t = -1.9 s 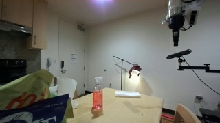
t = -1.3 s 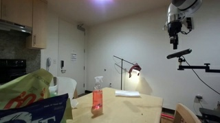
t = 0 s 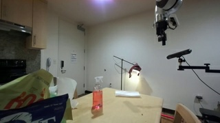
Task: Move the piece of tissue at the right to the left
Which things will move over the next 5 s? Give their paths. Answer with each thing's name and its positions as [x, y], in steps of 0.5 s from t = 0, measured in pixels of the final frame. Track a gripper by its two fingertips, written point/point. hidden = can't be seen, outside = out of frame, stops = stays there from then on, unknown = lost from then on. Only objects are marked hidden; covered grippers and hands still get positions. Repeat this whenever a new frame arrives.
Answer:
gripper: [163, 46]/[160, 42] [161, 49]/[158, 45] [159, 54]/[155, 52] [155, 61]/[151, 59] [152, 64]/[147, 63] [149, 64]/[142, 64] [147, 63]/[140, 63] [147, 63]/[139, 64] [145, 66]/[138, 67] [145, 70]/[137, 71] [144, 71]/[137, 72]

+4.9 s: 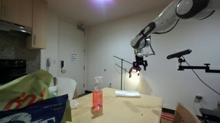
gripper: [145, 71]/[137, 72] [143, 72]/[136, 73] [142, 75]/[134, 76] [142, 77]/[135, 79] [142, 79]/[135, 81] [142, 79]/[135, 82] [140, 78]/[132, 81] [138, 77]/[130, 79] [141, 82]/[133, 83] [143, 86]/[135, 88] [142, 87]/[135, 88]

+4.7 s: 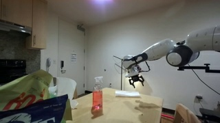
gripper: [143, 86]/[135, 88] [141, 89]/[134, 89] [142, 92]/[137, 90] [143, 93]/[141, 90] [138, 90]/[136, 87] [139, 91]/[136, 88] [137, 92]/[135, 88] [134, 94]/[133, 89] [135, 96]/[134, 91] [137, 97]/[136, 92] [137, 95]/[138, 90]

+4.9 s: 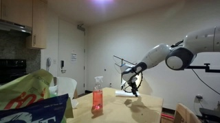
gripper: [137, 96]/[137, 91] [138, 93]/[138, 88] [136, 92]/[137, 87] [129, 91]/[131, 86] [126, 93]/[127, 89] [127, 95]/[127, 90] [128, 97]/[128, 92] [129, 97]/[129, 95] [129, 96]/[129, 96] [129, 92]/[129, 92] [129, 94]/[129, 90]

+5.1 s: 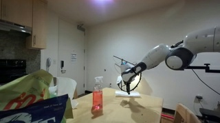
white folded tissue: [128, 94] [128, 94] [128, 94] [128, 94] [128, 94] [127, 94] [127, 94] [122, 90] [118, 85] [113, 81] [109, 77]
gripper: [129, 94]/[129, 90] [128, 95]/[128, 90] [128, 96]/[128, 91] [129, 97]/[129, 91] [129, 97]/[129, 93] [130, 96]/[130, 95] [129, 95]/[129, 95] [124, 87]/[125, 87] [120, 80]/[120, 80] [117, 78]/[117, 78] [114, 72]/[114, 72]

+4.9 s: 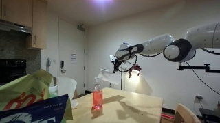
white folded tissue: [109, 77] [110, 76] [112, 75] [113, 75] [106, 80] [99, 86] [107, 94] [110, 96] [110, 97] stops
gripper: [114, 73]/[114, 73] [114, 66]/[114, 66] [117, 69]/[117, 69] [117, 70]/[117, 70] [109, 78]/[109, 77] [104, 81]/[104, 81] [109, 88]/[109, 88] [111, 92]/[111, 92] [111, 93]/[111, 92] [110, 95]/[110, 95] [111, 95]/[111, 95]

